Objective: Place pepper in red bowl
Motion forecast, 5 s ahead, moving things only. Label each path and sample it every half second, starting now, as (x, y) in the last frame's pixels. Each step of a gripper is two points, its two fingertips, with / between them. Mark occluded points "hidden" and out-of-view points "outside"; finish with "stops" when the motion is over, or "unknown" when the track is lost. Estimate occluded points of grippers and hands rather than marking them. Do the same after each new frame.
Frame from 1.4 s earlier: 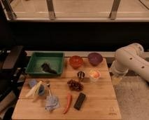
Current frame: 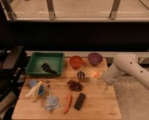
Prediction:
robot's right gripper: (105, 94)/(95, 81) (104, 96)/(93, 83) (93, 99)/(82, 87) (78, 101)/(68, 89) (76, 102)/(66, 90) (73, 101)/(64, 90) (71, 102)/(62, 91) (70, 104)/(61, 93) (71, 104)/(61, 95) (73, 106)/(63, 96) (70, 103)/(66, 100)

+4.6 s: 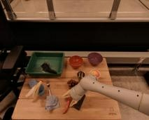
red chili pepper: (68, 103) (68, 102) (67, 101) (65, 95) (63, 81) (63, 73) (65, 69) (71, 67) (75, 68) (75, 67) (76, 64)
robot's right gripper: (72, 106)/(63, 97) (69, 103)/(67, 101) (69, 103)/(68, 102) (68, 96)/(68, 95) (67, 80)/(66, 79) (66, 71)/(66, 70) (69, 69)/(69, 68) (74, 64)/(74, 64) (77, 67)/(77, 66) (78, 67)/(77, 66) (79, 63)/(79, 63)

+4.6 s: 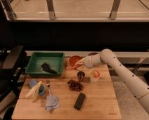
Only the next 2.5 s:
red chili pepper: (75, 67) (76, 64) (77, 62) (77, 61) (77, 60) (77, 62)
robot's right gripper: (78, 66)/(77, 66) (79, 63)/(79, 62) (81, 62)/(80, 61) (82, 63)/(79, 55) (82, 64)/(77, 52) (82, 64)/(77, 52)

